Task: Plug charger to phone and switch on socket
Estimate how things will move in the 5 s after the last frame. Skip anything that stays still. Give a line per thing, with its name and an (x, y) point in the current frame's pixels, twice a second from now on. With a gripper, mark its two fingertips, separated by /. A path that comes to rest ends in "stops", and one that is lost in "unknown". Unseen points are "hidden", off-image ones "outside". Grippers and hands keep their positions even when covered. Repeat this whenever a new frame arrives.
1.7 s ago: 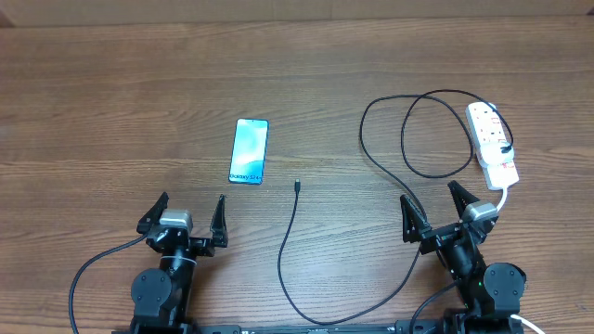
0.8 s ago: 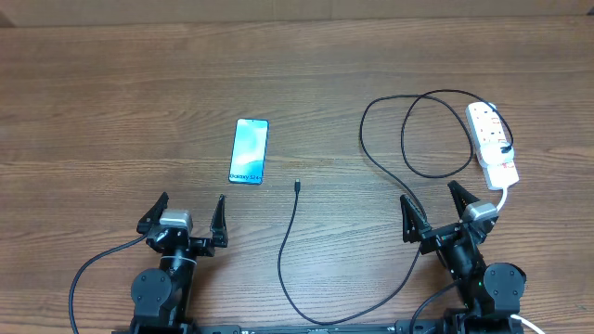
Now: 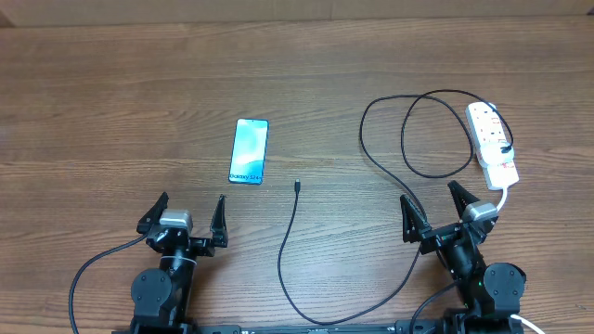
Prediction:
robot's left gripper: (167, 194)/(217, 197) (167, 194)/(217, 197) (167, 194)/(217, 197) (167, 194)/(217, 197) (167, 194)/(217, 197) (167, 194)/(217, 197) (167, 194)/(217, 197) (149, 179)/(209, 190) (114, 116)/(188, 131) (197, 103)/(245, 100) (250, 119)/(251, 119)

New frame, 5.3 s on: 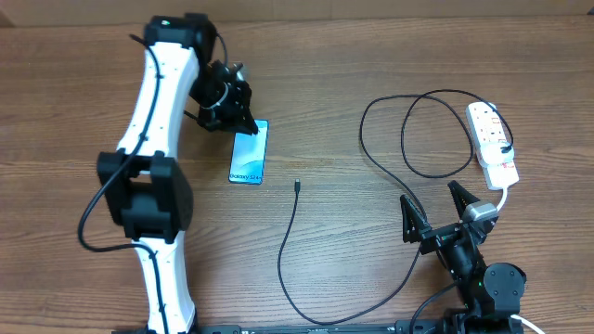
robot's left gripper: (254, 131)/(254, 131) (241, 142)/(253, 142) (229, 138)/(272, 140) (230, 143)/(271, 145) (233, 147)/(272, 149) (239, 149)/(272, 148) (240, 147)/(269, 148) (241, 146)/(268, 149) (234, 154)/(270, 157) (239, 154)/(264, 156) (243, 144)/(268, 139)
robot's right gripper: (405, 197)/(449, 183) (405, 197)/(449, 183) (405, 197)/(449, 183) (405, 197)/(449, 183) (405, 197)/(449, 183) (405, 197)/(449, 183) (405, 197)/(449, 183) (405, 197)/(449, 183) (415, 190)/(462, 181) (414, 190)/(461, 178) (408, 197)/(452, 186)

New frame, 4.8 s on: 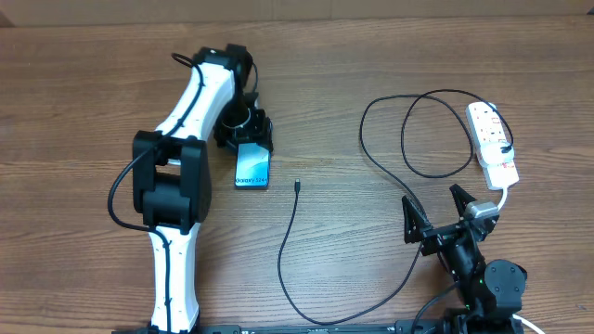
blue-screen Galaxy phone: (253, 157) (261, 152) (267, 148) (267, 149) (280, 150) (311, 152) (326, 153) (326, 153) (326, 153) (326, 154) (324, 158)
robot's left gripper: (241, 152)/(265, 150) (251, 144)/(275, 137) (255, 147)/(279, 138) (255, 147)/(278, 138) (256, 151)/(280, 143) (263, 150)/(289, 143) (262, 145)/(290, 138) (294, 142)/(331, 142) (306, 137)/(345, 137) (313, 143)/(337, 143) (309, 148)/(334, 149)
robot's right gripper: (407, 198)/(451, 186) (397, 180)/(435, 173) (346, 151)/(361, 151) (287, 164)/(307, 160) (283, 166)/(304, 165) (285, 167)/(304, 169) (327, 152)/(351, 160) (367, 165)/(403, 175) (374, 169)/(413, 179) stops

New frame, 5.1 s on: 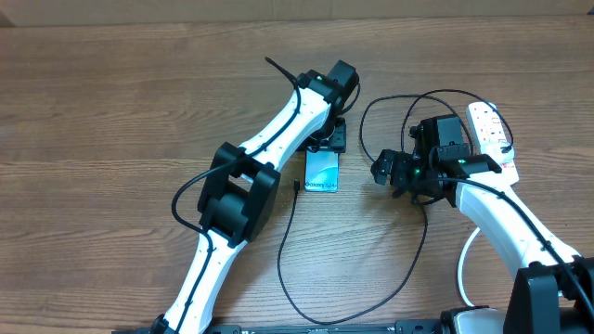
blue-screen Galaxy phone: (323, 160) (316, 148) (322, 151) (321, 151) (314, 153) (313, 153) (309, 151) (303, 130) (306, 123) (310, 116) (303, 112)
robot's left gripper: (308, 149)/(332, 149) (303, 139)/(328, 138) (310, 143)/(335, 141) (311, 143)/(336, 142) (310, 142)/(335, 140) (313, 142)/(339, 140) (299, 129)/(327, 122) (268, 89)/(280, 76) (290, 104)/(305, 96) (267, 109)/(289, 100) (273, 110)/(295, 100)
robot's right gripper: (374, 170)/(413, 180) (358, 160)/(392, 170) (325, 161)/(348, 173) (315, 157)/(328, 163) (317, 165)/(320, 166) (318, 165)/(318, 165) (315, 162)/(315, 162) (311, 145)/(311, 145) (309, 133)/(309, 133) (316, 128)/(316, 128) (307, 121)/(307, 121)

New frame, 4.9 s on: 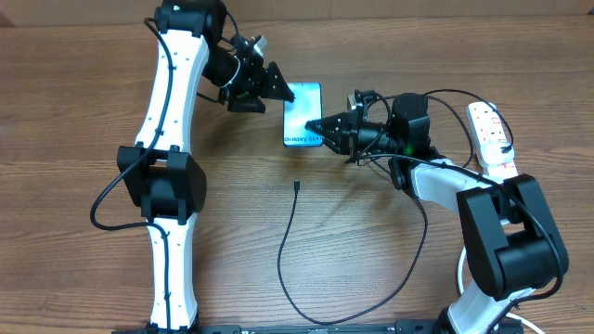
blue-screen Galaxy phone: (303, 114) (303, 101) (305, 95) (302, 95) (300, 95) (302, 95) (283, 109) (290, 132) (284, 152) (291, 164) (299, 175)
robot's left gripper: (267, 109)/(291, 99) (301, 104)/(312, 95) (304, 96)/(310, 91) (308, 92)/(313, 86) (319, 91)/(322, 87) (321, 89)/(321, 89) (298, 107)/(298, 107) (308, 127)/(308, 127) (286, 155)/(286, 154) (316, 178)/(316, 178) (325, 173)/(325, 173)
robot's right gripper: (308, 127)/(308, 127) (308, 116)/(308, 116) (310, 112)/(310, 112) (307, 112)/(307, 112) (302, 115)/(302, 115) (303, 113)/(302, 120) (315, 117)/(318, 141) (323, 136)/(328, 156) (334, 148)/(350, 170) (349, 176)/(378, 197) (350, 176)/(380, 197)

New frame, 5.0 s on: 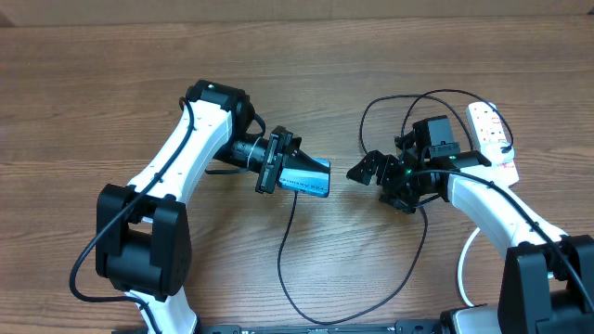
blue-screen Galaxy phone: (299, 175) (300, 172) (301, 171) (298, 179) (284, 176) (261, 151) (241, 144) (221, 138) (208, 135) (199, 135) (191, 135)
robot's left gripper: (325, 173)/(325, 173) (326, 171)/(326, 171) (326, 171)/(326, 170) (324, 176)/(324, 175) (298, 179)/(298, 178) (262, 144)/(262, 144) (226, 131)/(226, 131) (220, 129)/(220, 129) (216, 129)/(216, 129) (207, 129)/(207, 129) (192, 130)/(192, 130)
robot's right gripper: (350, 176)/(380, 197) (350, 177)/(380, 197) (350, 177)/(380, 197) (350, 177)/(380, 197) (356, 182)/(370, 191) (332, 213)/(343, 216) (307, 204)/(314, 204) (298, 203)/(302, 203) (297, 196)/(297, 197) (285, 184)/(285, 184) (281, 171)/(281, 171)

